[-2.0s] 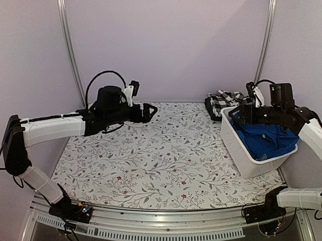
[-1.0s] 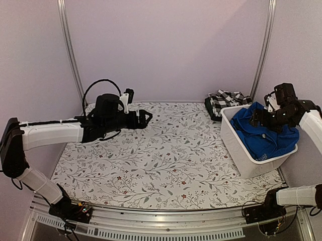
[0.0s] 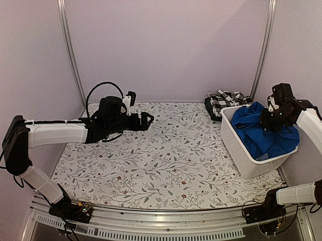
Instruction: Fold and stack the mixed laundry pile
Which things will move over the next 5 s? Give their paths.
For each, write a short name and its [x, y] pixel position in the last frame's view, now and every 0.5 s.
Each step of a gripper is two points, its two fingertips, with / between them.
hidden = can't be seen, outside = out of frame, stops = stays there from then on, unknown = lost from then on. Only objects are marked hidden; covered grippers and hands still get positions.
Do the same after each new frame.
blue pleated skirt: [264, 133] [263, 99] [236, 73] [168, 112] [151, 144] [151, 151] [150, 150] [149, 149] [147, 149] [148, 149] [150, 149]
white laundry basket: [256, 143] [256, 143] [256, 143] [256, 143] [256, 143] [258, 142] [265, 139] stops
left gripper: [154, 117]/[153, 119] [151, 113]/[151, 115] [142, 104]/[142, 106] [111, 97]/[112, 99] [121, 116]/[122, 118] [154, 143]/[152, 147] [156, 157]/[153, 161] [147, 150]/[144, 153] [136, 128]/[133, 133] [135, 158]/[133, 161] [137, 163]/[135, 166]
right gripper: [262, 122]/[264, 125] [270, 68]/[270, 70] [237, 41]/[238, 43] [182, 75]/[182, 77] [180, 113]/[181, 115] [193, 135]/[194, 136] [203, 136]/[204, 138] [194, 144]/[195, 147] [188, 153]/[189, 155] [190, 151]/[191, 153] [195, 149]/[196, 151]

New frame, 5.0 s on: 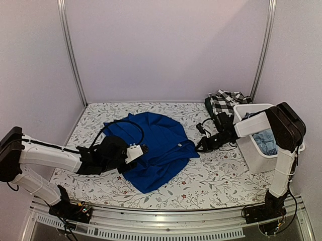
blue pleated skirt: [150, 149] [150, 149] [150, 149] [152, 149] [149, 148] [149, 147] [149, 145] [152, 142] [155, 139] [157, 137] [155, 145]
left gripper: [137, 163]/[135, 166] [143, 160]/[142, 162] [150, 156]/[148, 159] [139, 121]/[139, 123] [134, 108]/[134, 110] [133, 105]/[132, 107] [129, 102]/[129, 104] [114, 90]/[114, 92] [99, 77]/[99, 80] [109, 82]/[109, 84] [119, 93]/[119, 97]
right gripper: [195, 149]/[197, 151] [195, 149]/[197, 151] [195, 149]/[197, 151] [191, 143]/[193, 145] [188, 146]/[189, 148] [187, 145]/[188, 147] [186, 142]/[187, 144] [189, 121]/[190, 123] [192, 101]/[193, 103] [197, 93]/[198, 95] [195, 106]/[198, 109]

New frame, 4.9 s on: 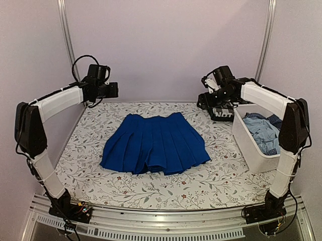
blue pleated skirt: [155, 145] [155, 145] [155, 145] [147, 145] [142, 146] [140, 147] [138, 148] [139, 150] [142, 149] [147, 141] [152, 135]
left gripper: [118, 89]/[118, 93] [129, 120]/[128, 124] [132, 140]/[130, 143] [136, 125]/[134, 128] [147, 129]/[145, 132] [155, 131]/[153, 135] [155, 132]/[153, 136] [148, 129]/[146, 133] [135, 139]/[133, 143] [143, 128]/[141, 131] [147, 125]/[145, 128]
right gripper: [197, 104]/[200, 107] [184, 118]/[185, 120] [182, 134]/[184, 136] [175, 154]/[178, 157] [181, 156]/[188, 161] [173, 153]/[180, 161] [168, 147]/[172, 156] [170, 133]/[171, 135] [162, 132]/[163, 134] [169, 148]/[171, 150] [176, 157]/[178, 159]

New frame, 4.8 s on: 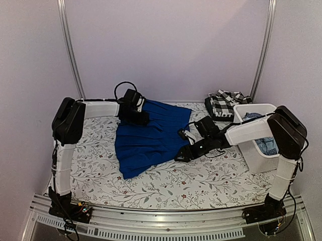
blue pleated skirt: [151, 136] [154, 134] [156, 132] [159, 133] [162, 139] [164, 144] [163, 141] [162, 138] [160, 140] [155, 144] [161, 142]
left gripper: [148, 120]/[146, 124] [144, 134]/[142, 136] [140, 147]/[138, 149] [138, 160]/[134, 162] [138, 172]/[131, 176] [138, 182]/[128, 186] [129, 176]/[122, 180] [122, 170]/[118, 173] [121, 164]/[117, 166] [119, 151]/[116, 153] [142, 130]/[139, 132]
right gripper: [174, 159]/[177, 161] [179, 155]/[181, 157] [184, 151]/[186, 153] [190, 150]/[191, 152] [197, 158]/[199, 160] [201, 162]/[203, 164] [191, 168]/[194, 170] [182, 170]/[185, 173] [179, 167]/[181, 169] [176, 168]/[178, 170] [186, 152]/[187, 154]

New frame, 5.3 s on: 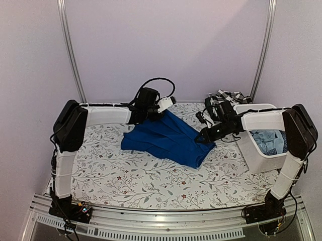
blue pleated skirt: [168, 139] [167, 136] [161, 135] [152, 149] [148, 158] [148, 159] [148, 159] [149, 159] [152, 157] stops
left gripper: [160, 116]/[158, 118] [147, 120]/[144, 123] [148, 136]/[144, 140] [132, 135]/[130, 138] [128, 129]/[127, 132] [132, 131]/[130, 134] [136, 134]/[134, 135] [142, 130]/[140, 131] [154, 126]/[152, 127] [158, 128]/[155, 129] [145, 124]/[144, 128]
right gripper: [195, 140]/[196, 142] [193, 141]/[195, 143] [185, 142]/[187, 144] [173, 161]/[175, 163] [168, 172]/[170, 174] [168, 170]/[170, 172] [167, 169]/[169, 171] [170, 165]/[172, 167] [182, 158]/[184, 160] [185, 164]/[186, 166] [186, 161]/[188, 163]

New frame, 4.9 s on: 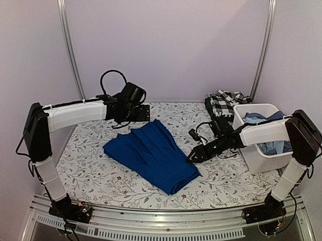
blue pleated skirt: [152, 157] [153, 157] [160, 150] [159, 150] [158, 150] [158, 150] [158, 150] [159, 153] [162, 164] [163, 164] [162, 166]
left gripper: [149, 113]/[149, 118] [134, 152]/[130, 154] [147, 134]/[144, 137] [156, 153]/[153, 157] [158, 182]/[154, 185] [161, 193]/[157, 196] [162, 194]/[159, 197] [160, 195]/[156, 198] [155, 200]/[152, 202] [155, 191]/[151, 193] [162, 162]/[159, 164]
right gripper: [186, 159]/[188, 162] [185, 166]/[187, 168] [178, 172]/[180, 174] [173, 140]/[174, 142] [164, 152]/[166, 155] [164, 164]/[166, 166] [165, 165]/[167, 167] [166, 157]/[168, 159] [166, 130]/[168, 132] [167, 137]/[170, 139] [174, 144]/[176, 146]

